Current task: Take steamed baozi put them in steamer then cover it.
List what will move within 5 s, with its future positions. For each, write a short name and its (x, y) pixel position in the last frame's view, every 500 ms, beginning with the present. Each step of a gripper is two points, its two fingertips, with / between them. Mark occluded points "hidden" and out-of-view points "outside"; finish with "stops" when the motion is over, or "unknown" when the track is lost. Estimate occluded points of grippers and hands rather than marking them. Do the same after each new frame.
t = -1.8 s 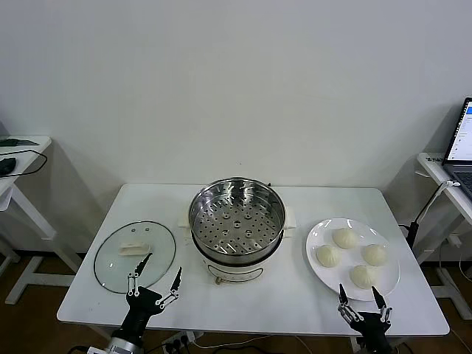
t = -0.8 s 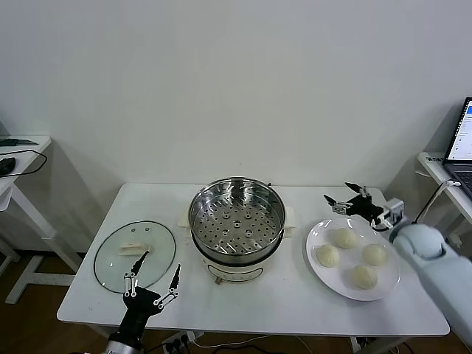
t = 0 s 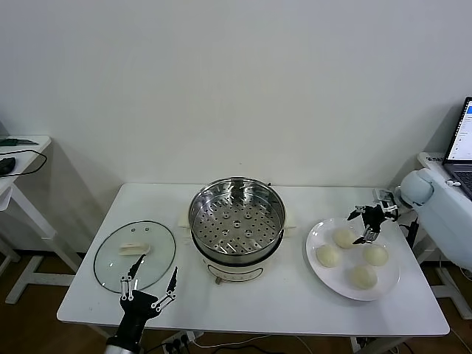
white baozi: (345, 237) (345, 237) (344, 235) (307, 197) (269, 179) (243, 192) (236, 201) stops
robot's right gripper: (352, 222)/(357, 246) (347, 226)/(354, 249) (344, 226)/(351, 243) (307, 179)/(322, 196) (249, 174)/(271, 184) (232, 192)/(253, 197) (227, 200)/(250, 205) (243, 178)/(268, 191) (313, 191)/(328, 214) (333, 234)/(343, 259) (329, 241)/(337, 266)

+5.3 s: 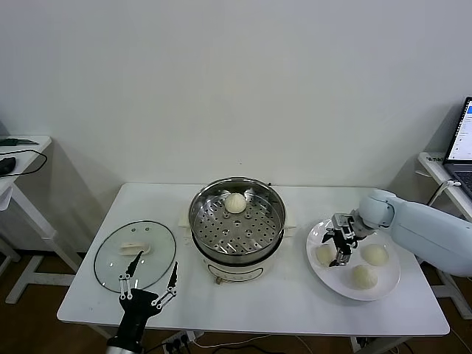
white baozi: (327, 254) (327, 241) (301, 195) (262, 207) (222, 219) (214, 223) stops
white baozi: (364, 276) (364, 276) (364, 276) (364, 276) (364, 276) (364, 276) (364, 276) (364, 276) (364, 276) (363, 276) (356, 266)
robot's left gripper: (140, 251)/(176, 262) (143, 252)/(179, 263) (147, 250)/(182, 261) (147, 248)/(183, 259) (143, 247)/(179, 258) (140, 247)/(176, 257) (144, 246)/(180, 257) (147, 251)/(183, 262) (147, 256)/(183, 267) stops
robot's right gripper: (326, 242)/(332, 265) (326, 228)/(332, 248) (290, 186)/(301, 205) (233, 197)/(245, 215) (214, 212)/(224, 230) (210, 212)/(222, 235) (258, 186)/(272, 210) (345, 217)/(363, 241) (363, 252)/(380, 278) (361, 263)/(376, 289) (359, 263)/(371, 284)

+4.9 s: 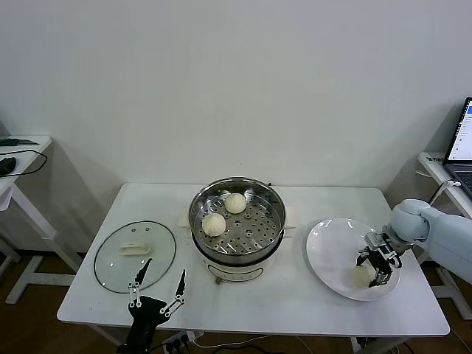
white baozi: (363, 275) (330, 230) (285, 211) (254, 225) (244, 238) stops
white baozi: (375, 254) (375, 254) (375, 254) (375, 254) (375, 254) (375, 254) (375, 254) (375, 254) (375, 254) (375, 254) (340, 232)
robot's right gripper: (360, 265)/(372, 287) (331, 221)/(346, 240) (267, 199)/(289, 209) (241, 228)/(265, 229) (233, 243)/(257, 241) (230, 233)/(259, 233) (284, 186)/(310, 202) (362, 206)/(377, 230) (381, 241)/(392, 266) (376, 242)/(383, 267) (373, 241)/(379, 260)

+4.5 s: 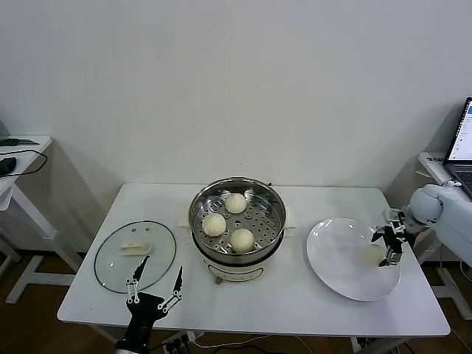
white baozi: (375, 254) (340, 232) (305, 210) (275, 194) (269, 203) (262, 213) (260, 217) stops
robot's left gripper: (146, 256)/(181, 266) (147, 256)/(182, 267) (149, 255)/(184, 266) (150, 254)/(185, 265) (149, 254)/(184, 265) (147, 254)/(182, 265) (145, 252)/(181, 262) (143, 247)/(178, 258) (129, 231)/(164, 241) (121, 226)/(149, 239) (120, 234)/(135, 249)
robot's right gripper: (376, 242)/(383, 267) (373, 241)/(379, 260) (325, 194)/(334, 212) (267, 186)/(278, 204) (257, 198)/(267, 215) (256, 207)/(266, 224) (255, 205)/(269, 227) (245, 184)/(256, 210) (261, 111)/(245, 139) (340, 137)/(310, 147) (360, 195)/(329, 195)

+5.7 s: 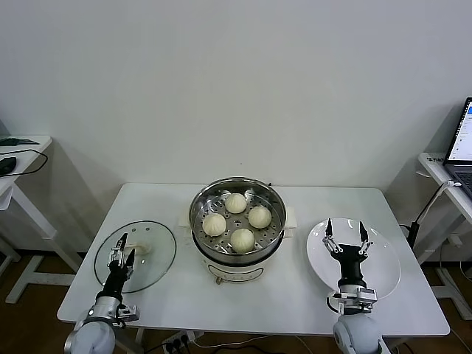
glass lid with white handle: (135, 257) (135, 257) (135, 257) (135, 257) (128, 249) (130, 221) (161, 206) (207, 206) (236, 208) (237, 211) (237, 214)
robot's left gripper: (126, 233)/(134, 249) (129, 228)/(137, 244) (130, 227)/(136, 241) (133, 233)/(134, 237) (130, 231)/(131, 233) (111, 197)/(113, 200) (157, 170)/(159, 173) (211, 174)/(213, 177) (231, 178)/(232, 181) (237, 183)/(237, 186) (238, 186)/(238, 189)
robot's right gripper: (363, 223)/(332, 220) (364, 225)/(333, 221) (368, 224)/(336, 220) (367, 222)/(335, 219) (364, 222)/(332, 219) (366, 220)/(333, 217) (369, 226)/(337, 223) (373, 233)/(341, 229) (374, 236)/(343, 231) stops

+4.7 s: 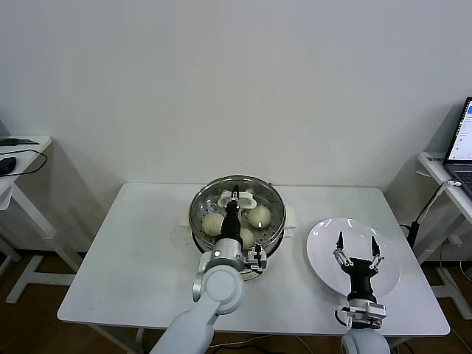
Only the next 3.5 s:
robot's left gripper: (237, 184)/(237, 187) (239, 186)/(239, 189) (237, 188)/(237, 191) (236, 182)/(236, 196) (231, 187)/(234, 208) (197, 178)/(214, 200) (134, 197)/(168, 208) (114, 215)/(148, 223)
robot's right gripper: (375, 238)/(343, 233) (374, 238)/(343, 233) (375, 237)/(343, 233) (374, 237)/(343, 233) (377, 233)/(345, 228) (377, 234)/(345, 229) (369, 241)/(338, 236) (364, 246)/(334, 240)

